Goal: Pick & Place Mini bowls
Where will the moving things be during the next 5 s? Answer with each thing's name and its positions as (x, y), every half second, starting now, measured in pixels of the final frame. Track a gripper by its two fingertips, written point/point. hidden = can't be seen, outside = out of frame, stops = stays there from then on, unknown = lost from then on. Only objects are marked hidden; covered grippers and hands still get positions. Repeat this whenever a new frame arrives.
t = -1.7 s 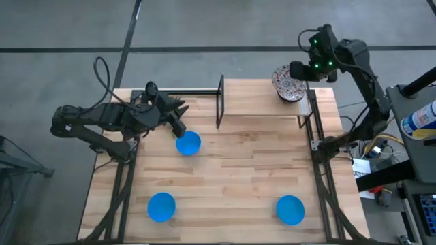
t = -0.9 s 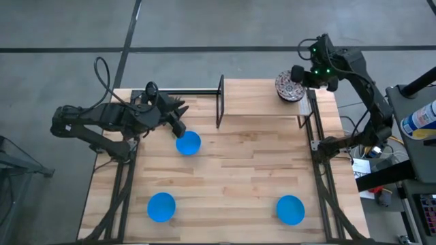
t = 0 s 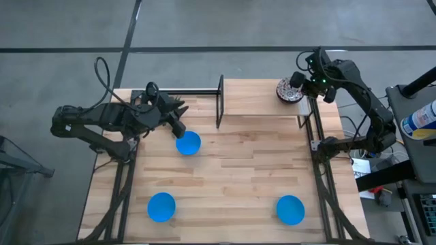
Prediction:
blue mini bowl: (290, 210) (290, 210) (290, 210) (290, 210) (290, 210) (290, 210) (290, 210) (289, 209) (287, 208) (285, 208) (269, 200)
robot's left gripper: (184, 101)/(187, 105) (184, 101)/(187, 105) (184, 102)/(188, 106) (185, 102)/(188, 106) (186, 104)/(189, 108) (186, 105)/(189, 108) (186, 106)/(190, 110) (188, 108)/(191, 112) (188, 110)/(191, 114) (188, 110)/(191, 114) (192, 113)/(195, 117)
robot's right gripper: (301, 94)/(301, 94) (299, 90)/(304, 92) (298, 91)/(304, 92) (288, 111)/(292, 110) (279, 152)/(281, 149) (283, 184)/(284, 179) (293, 194)/(293, 188) (291, 199)/(292, 193) (289, 201)/(290, 196) (291, 200)/(291, 199) (281, 201)/(281, 201)

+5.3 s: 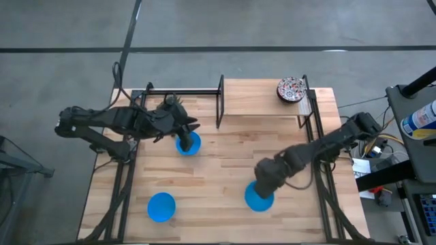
blue mini bowl: (259, 196) (244, 166) (233, 138) (223, 122) (220, 120) (218, 119) (215, 120) (215, 118) (219, 108) (229, 102) (239, 95)
robot's left gripper: (197, 119)/(200, 123) (205, 132)/(207, 135) (214, 134)/(217, 137) (210, 115)/(213, 119) (206, 111)/(209, 115) (205, 109)/(208, 113) (206, 109)/(206, 109) (202, 102)/(202, 102) (212, 97)/(212, 97) (226, 84)/(226, 84) (233, 87)/(233, 87)
robot's right gripper: (269, 191)/(269, 191) (252, 165)/(252, 165) (244, 137)/(244, 137) (233, 124)/(233, 124) (230, 124)/(230, 124) (227, 121)/(227, 121) (225, 121)/(226, 120) (227, 112)/(233, 110) (238, 101)/(243, 97) (240, 104)/(245, 99) (244, 106)/(248, 101)

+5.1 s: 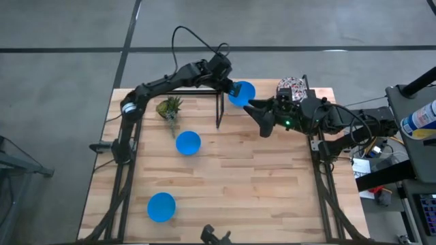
blue mini bowl: (188, 143) (188, 143) (188, 143) (188, 143) (188, 143) (188, 143) (188, 143) (188, 143) (189, 142) (190, 140) (201, 127)
robot's left gripper: (233, 86)/(233, 86) (232, 85)/(232, 85) (231, 85)/(233, 85) (222, 86)/(224, 87) (194, 96)/(195, 98) (185, 115)/(187, 117) (178, 131)/(180, 133) (182, 133)/(184, 134) (182, 129)/(184, 131) (184, 131)/(186, 132) (191, 129)/(191, 129)

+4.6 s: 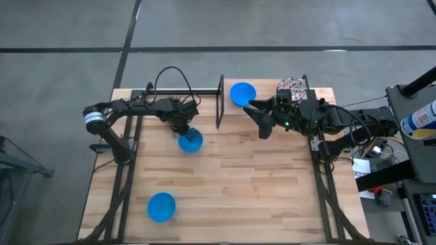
blue mini bowl: (190, 140) (204, 124) (220, 101) (235, 76) (239, 74) (239, 87) (239, 88) (241, 91) (241, 93) (242, 95) (242, 97)
robot's left gripper: (185, 131)/(186, 131) (195, 124)/(195, 124) (207, 95)/(207, 95) (221, 64)/(221, 64) (228, 72)/(228, 72) (226, 83)/(226, 83) (228, 82)/(228, 82) (229, 82)/(230, 83) (230, 86)/(232, 87) (228, 93)/(230, 93) (228, 93)/(230, 93)

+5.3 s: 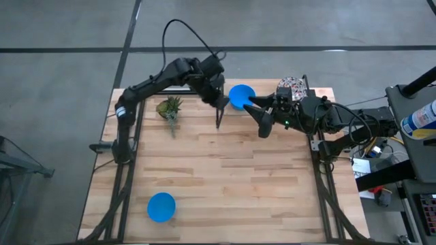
blue mini bowl: (161, 207) (161, 207) (161, 207) (161, 207) (161, 207) (161, 207) (165, 199) (178, 172) (189, 143) (196, 118) (204, 94)
robot's left gripper: (220, 105)/(222, 106) (192, 126)/(193, 128) (162, 155)/(163, 157) (158, 191)/(159, 196) (154, 194)/(157, 200) (155, 200)/(157, 205) (158, 196)/(158, 196) (173, 168)/(173, 168) (187, 128)/(187, 128) (193, 94)/(193, 94) (191, 81)/(191, 81)
robot's right gripper: (244, 105)/(248, 98) (243, 107)/(247, 100) (241, 112)/(245, 106) (240, 114)/(244, 108) (240, 114)/(244, 108) (240, 114)/(244, 108) (240, 115)/(245, 109) (241, 119)/(245, 115) (240, 125)/(243, 122) (227, 118)/(234, 113) (216, 109)/(223, 102)

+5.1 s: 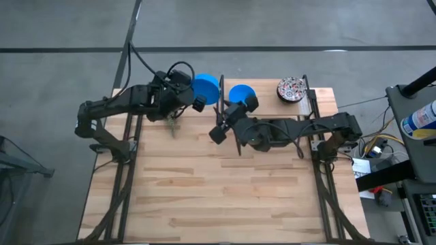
blue mini bowl: (205, 89) (206, 91) (206, 91) (208, 92) (212, 93) (228, 94) (243, 89) (241, 92) (242, 94) stops
robot's left gripper: (192, 81)/(192, 81) (193, 82)/(193, 82) (193, 83)/(193, 84) (192, 81)/(197, 84) (191, 74)/(196, 76) (193, 79)/(198, 83) (195, 84)/(200, 88) (196, 87)/(201, 91) (194, 85)/(198, 89) (193, 85)/(198, 89) (195, 91)/(198, 95)
robot's right gripper: (215, 107)/(222, 100) (218, 93)/(226, 88) (217, 90)/(218, 90) (216, 89)/(216, 89) (219, 85)/(219, 85) (236, 91)/(236, 91) (253, 87)/(253, 87) (252, 90)/(252, 90) (252, 93)/(252, 93) (246, 89)/(254, 89) (241, 86)/(248, 84)

